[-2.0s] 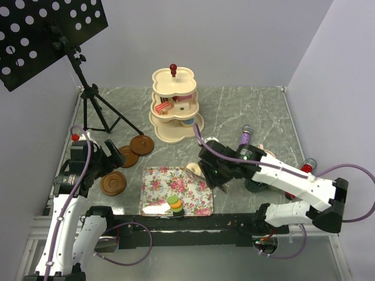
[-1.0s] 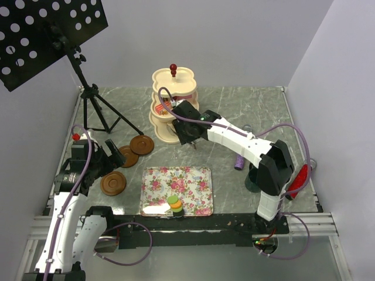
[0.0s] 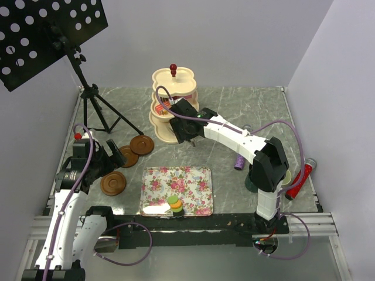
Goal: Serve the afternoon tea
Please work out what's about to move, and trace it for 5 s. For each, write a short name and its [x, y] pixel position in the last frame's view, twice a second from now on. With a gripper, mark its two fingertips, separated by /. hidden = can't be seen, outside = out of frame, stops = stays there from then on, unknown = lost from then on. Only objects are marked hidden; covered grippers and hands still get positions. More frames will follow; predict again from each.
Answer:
metal tongs: [182, 132] [183, 135] [190, 152] [190, 185] [194, 200] [191, 202] [189, 201] [187, 200] [187, 199] [188, 190] [187, 176]
green cookie: [172, 200] [172, 200] [172, 200] [172, 200] [172, 200] [172, 199] [173, 199] [173, 198] [173, 196] [173, 186] [171, 170]
orange cookie: [175, 204] [175, 204] [175, 204] [175, 204] [175, 204] [175, 204] [175, 204] [176, 203] [176, 201] [177, 193] [178, 189]
robot's right gripper: [181, 139]/[192, 134] [183, 140]/[193, 135] [189, 154]/[199, 148] [193, 190]/[202, 183] [196, 207]/[206, 201] [192, 206]/[202, 200] [189, 205]/[198, 199] [189, 206]/[197, 200] [189, 203]/[196, 198] [190, 194]/[197, 189] [190, 189]/[196, 184]

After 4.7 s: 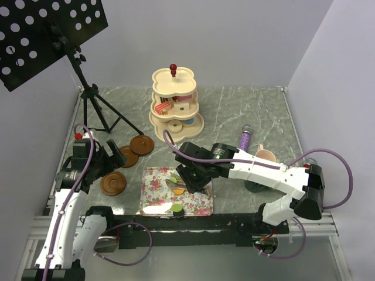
metal tongs: [188, 186] [186, 166] [188, 129] [188, 95] [183, 93] [184, 93] [189, 116] [193, 158] [196, 192] [196, 195] [196, 182]
green cookie: [173, 181] [169, 158] [171, 118] [172, 81] [166, 83] [165, 88] stops
orange cookie: [178, 190] [178, 188] [178, 188] [178, 188] [178, 188] [178, 188] [178, 188] [178, 188] [178, 188] [178, 187] [177, 172]
robot's right gripper: [190, 190]/[196, 186] [189, 173]/[195, 168] [203, 102]/[211, 99] [189, 100]/[196, 97] [183, 100]/[192, 96] [183, 98]/[192, 95] [189, 141]/[198, 134] [201, 193]/[210, 184] [200, 199]/[208, 190] [199, 201]/[207, 192] [201, 200]/[206, 194]

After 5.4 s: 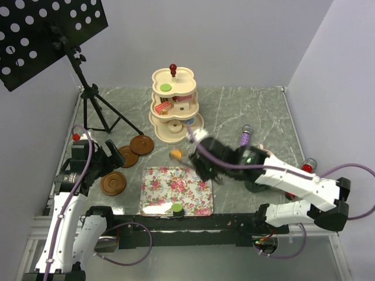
metal tongs: [195, 166] [196, 111] [191, 94] [190, 95] [190, 95] [190, 93] [190, 89] [197, 148] [200, 191] [197, 204] [194, 204]
orange cookie: [176, 154] [178, 94] [174, 78] [174, 81] [175, 84] stops
robot's right gripper: [197, 173]/[204, 168] [197, 117]/[205, 114] [191, 100]/[198, 97] [190, 101]/[197, 98] [191, 102]/[199, 98] [189, 102]/[200, 97] [190, 97]/[199, 93] [196, 163]/[204, 159] [204, 202]/[211, 199] [198, 210]/[207, 206] [193, 209]/[203, 205]

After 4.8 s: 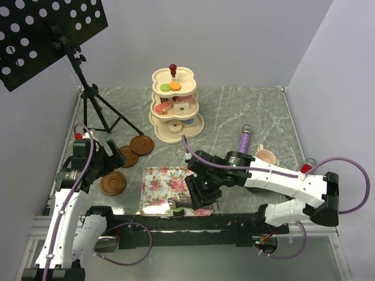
metal tongs: [194, 203] [193, 207] [193, 207] [192, 201] [190, 195] [189, 186] [188, 177] [187, 168] [197, 127] [204, 92] [197, 91]
green cookie: [177, 208] [177, 208] [178, 207] [178, 199] [178, 191] [178, 182] [178, 173] [178, 164] [184, 117] [189, 79] [183, 80]
black sandwich cookie: [178, 212] [178, 212] [179, 212] [178, 205] [178, 197] [178, 194] stops
robot's right gripper: [194, 209]/[203, 204] [194, 212]/[203, 207] [193, 212]/[202, 207] [194, 208]/[201, 204] [192, 199]/[200, 194] [189, 195]/[197, 189] [190, 190]/[198, 184] [188, 180]/[194, 176] [197, 122]/[204, 119] [204, 98]/[211, 96] [197, 96]/[204, 93]

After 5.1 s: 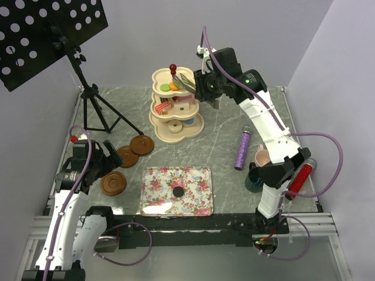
metal tongs: [196, 91] [195, 91] [197, 88] [206, 135] [207, 183] [202, 193] [198, 197] [198, 195] [206, 152] [209, 118] [206, 99]
black sandwich cookie: [178, 191] [178, 191] [178, 191] [178, 191] [178, 191] [178, 191] [178, 191] [178, 188] [186, 138] [188, 101] [186, 84]
robot's right gripper: [196, 96]/[203, 94] [194, 97]/[205, 93] [196, 95]/[206, 91] [205, 136]/[215, 131] [208, 191]/[216, 185] [201, 203]/[210, 194] [198, 206]/[206, 197] [198, 205]/[204, 198] [204, 160]/[210, 156] [213, 115]/[220, 111] [206, 105]/[213, 102]

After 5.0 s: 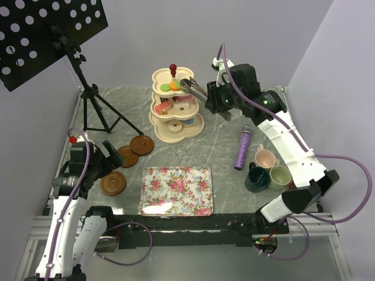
metal tongs: [206, 99] [205, 96] [204, 96] [205, 95] [214, 120] [202, 178] [201, 185] [203, 188] [205, 190] stops
robot's right gripper: [206, 105]/[213, 102] [206, 102]/[212, 100] [203, 103]/[213, 100] [203, 98]/[214, 95] [214, 133]/[223, 127] [206, 186]/[211, 178] [206, 191]/[210, 184] [211, 196]/[215, 189] [213, 199]/[219, 189] [211, 199]/[219, 186] [205, 191]/[215, 176]

